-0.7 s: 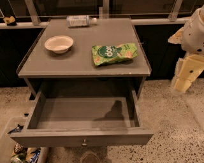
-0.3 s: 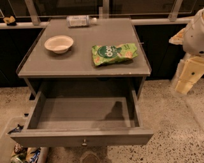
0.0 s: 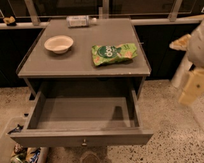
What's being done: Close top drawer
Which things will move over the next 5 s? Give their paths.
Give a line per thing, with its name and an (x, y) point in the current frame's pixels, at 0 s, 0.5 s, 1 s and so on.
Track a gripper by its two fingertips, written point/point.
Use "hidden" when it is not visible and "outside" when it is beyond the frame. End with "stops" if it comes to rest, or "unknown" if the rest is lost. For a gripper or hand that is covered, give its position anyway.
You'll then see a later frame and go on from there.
grey wooden top drawer: (84, 114) (84, 114) (84, 114) (84, 114) (84, 114) (84, 114) (84, 114) (84, 113) (84, 110) (85, 104) (86, 94)
robot gripper: (170, 46)/(181, 105) (173, 81)/(182, 144) (164, 120)/(177, 160) (153, 149)/(172, 162) (151, 152)/(170, 162) (146, 148)/(164, 162) (138, 143)/(156, 162) (133, 143)/(153, 162) (129, 139)/(150, 162) (125, 128)/(146, 159) (122, 113)/(138, 146)

